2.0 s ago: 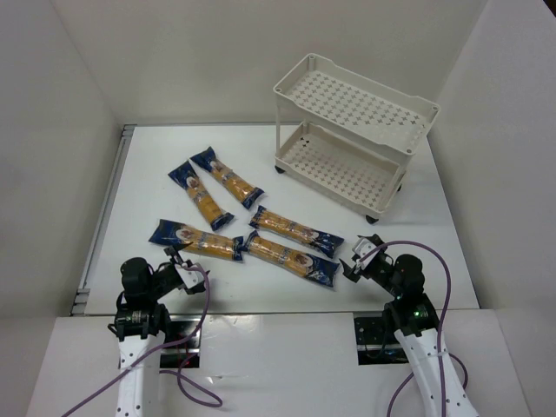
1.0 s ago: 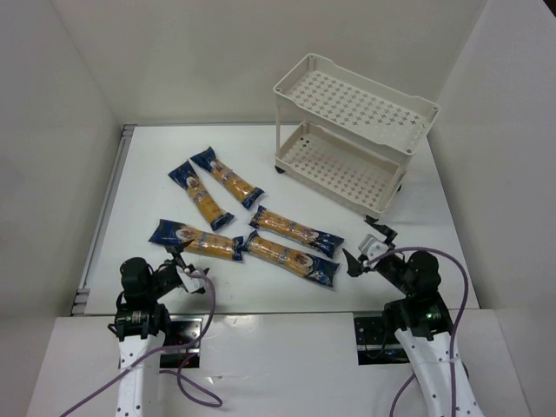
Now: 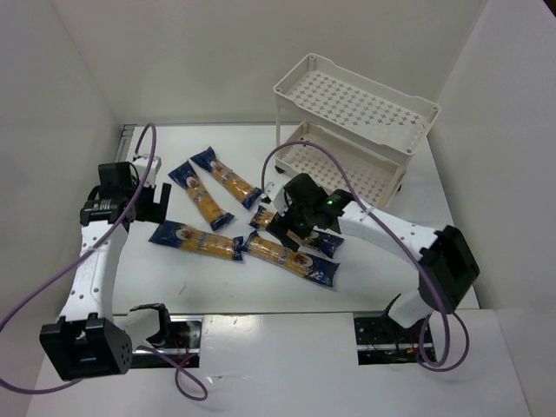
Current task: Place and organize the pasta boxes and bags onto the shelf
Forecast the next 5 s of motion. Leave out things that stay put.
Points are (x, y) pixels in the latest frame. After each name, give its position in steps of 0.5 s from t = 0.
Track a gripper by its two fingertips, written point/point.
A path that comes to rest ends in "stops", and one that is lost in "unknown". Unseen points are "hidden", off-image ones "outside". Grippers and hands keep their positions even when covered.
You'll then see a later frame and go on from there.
blue spaghetti bag: (296, 231) (296, 231) (298, 232) (303, 213) (318, 180) (334, 165) (332, 168) (332, 168) hidden hidden hidden
blue spaghetti bag: (197, 241) (197, 241) (197, 241) (197, 241) (197, 241) (197, 241) (197, 241) (197, 241) (197, 242) (196, 243) (196, 227)
robot's left gripper: (132, 206)/(163, 212) (141, 215)/(170, 223) (141, 210)/(169, 217) (140, 205)/(169, 212) (139, 201)/(168, 208) (138, 198)/(168, 206) (136, 196)/(166, 207) (175, 200)/(189, 225) (196, 222)/(200, 249) (199, 230)/(199, 255) (196, 228)/(197, 237)
robot's right gripper: (285, 244)/(299, 220) (285, 238)/(299, 217) (285, 229)/(289, 223) (290, 213)/(296, 204) (310, 170)/(315, 160) (325, 164)/(330, 155) (321, 162)/(334, 142) (299, 175)/(315, 149) (300, 190)/(315, 164) (310, 187)/(327, 162) (309, 170)/(328, 149)

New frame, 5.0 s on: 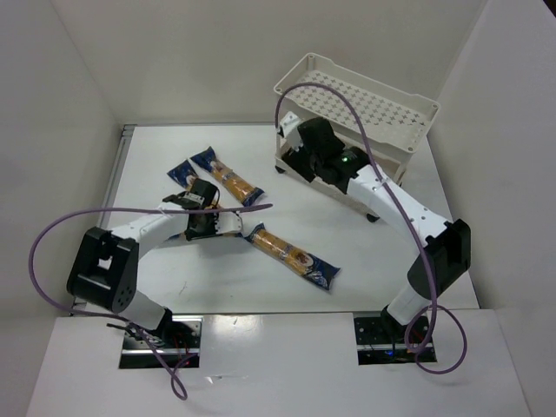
blue spaghetti bag: (196, 227) (224, 181) (298, 170) (331, 163) (342, 154) (346, 149) hidden (347, 149) stops
blue spaghetti bag: (293, 257) (293, 257) (293, 257) (293, 257) (293, 257) (293, 257) (293, 257) (293, 257) (293, 259) (291, 256) (284, 225)
robot's left gripper: (195, 226)/(196, 235) (205, 180)/(205, 190) (308, 172)/(304, 181) (335, 156)/(331, 165) (337, 136)/(331, 156) (320, 142)/(315, 163) (255, 178)/(256, 204) (146, 183)/(172, 190) (158, 195)/(181, 195) (158, 189)/(181, 189) (157, 175)/(180, 174)
robot's right gripper: (308, 165)/(327, 144) (314, 108)/(341, 91) (340, 68)/(376, 56) (368, 66)/(406, 56) (364, 72)/(403, 60) (358, 75)/(396, 62) (314, 107)/(344, 87) (278, 220)/(293, 195) (284, 261)/(294, 237) (286, 267)/(296, 249) (279, 228)/(283, 219)

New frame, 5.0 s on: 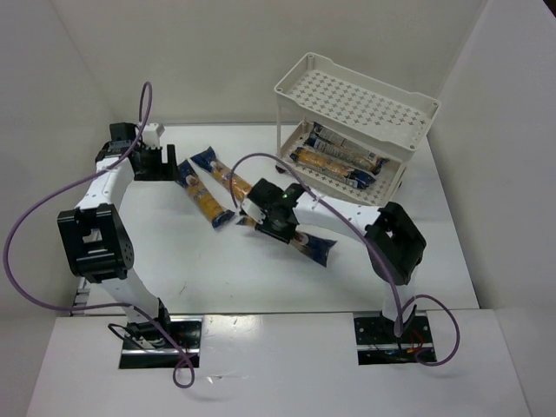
blue spaghetti bag: (286, 234) (277, 140) (367, 34) (351, 71) (343, 87) (341, 93) stops
blue spaghetti bag: (201, 194) (201, 194) (201, 194) (201, 194) (201, 194) (201, 193) (204, 189) (205, 187) (180, 177) (184, 213) (187, 225)
robot's left gripper: (157, 177)/(180, 177) (155, 167)/(179, 167) (155, 165)/(178, 166) (159, 165)/(182, 166) (160, 165)/(184, 165) (191, 196)/(211, 185) (197, 197)/(219, 187) (201, 191)/(211, 189) (172, 168)/(183, 171) (179, 196)/(187, 200) (175, 181)/(195, 193)
robot's right gripper: (285, 239)/(288, 230) (273, 139)/(279, 128) (368, 34)/(377, 24) (345, 78)/(355, 59) (356, 65)/(375, 41) (376, 18)/(419, 13) (364, 30)/(399, 27) (370, 30)/(393, 28) (384, 21)/(395, 21) (405, 29)/(415, 29) (390, 45)/(425, 42)

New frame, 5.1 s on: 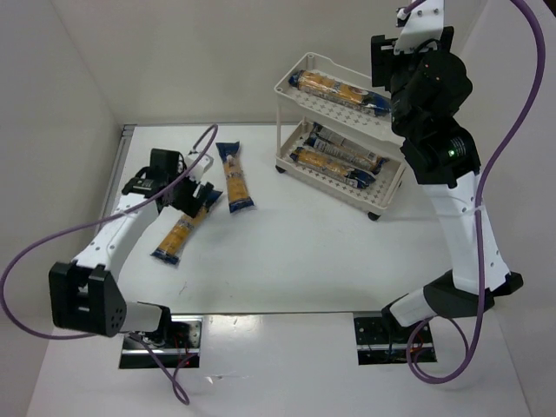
blue spaghetti bag: (187, 226) (187, 226) (185, 227) (198, 194) (303, 180) (341, 161) (338, 154) stops
robot's left gripper: (176, 192)/(200, 208) (177, 217)/(200, 227) (185, 223)/(193, 227) (199, 182)/(204, 193) (307, 176)/(304, 186) (346, 154)/(342, 163) (337, 147)/(330, 164) (327, 130)/(324, 154) (227, 156)/(248, 173) (216, 172)/(240, 172) (221, 177)/(243, 176)
robot's right gripper: (387, 50)/(425, 45) (374, 69)/(415, 59) (371, 61)/(413, 51) (370, 51)/(412, 41) (375, 42)/(419, 33) (384, 52)/(428, 42) (386, 53)/(430, 42) (383, 53)/(426, 42) (362, 51)/(404, 41) (348, 52)/(387, 42) (347, 53)/(385, 43)

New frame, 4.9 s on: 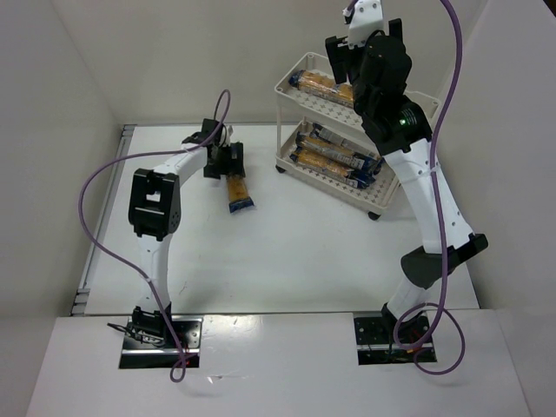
blue spaghetti bag: (235, 177) (233, 172) (207, 200) (242, 186) (282, 103) (336, 83) (347, 105) stops
robot's left gripper: (221, 178)/(244, 176) (229, 173)/(237, 174) (207, 194)/(214, 200) (238, 201)/(241, 212) (278, 98)/(279, 111) (343, 68)/(341, 80) (344, 88)/(340, 112) (338, 51)/(341, 83) (152, 56)/(188, 82) (100, 176)/(140, 177) (118, 203)/(151, 196)
robot's right gripper: (347, 53)/(385, 43) (346, 54)/(385, 43) (351, 43)/(390, 33) (360, 46)/(400, 37) (388, 39)/(433, 33) (442, 46)/(493, 47) (442, 52)/(492, 53) (440, 52)/(490, 53) (372, 120)/(413, 103) (372, 185)/(407, 169) (421, 219)/(462, 221)

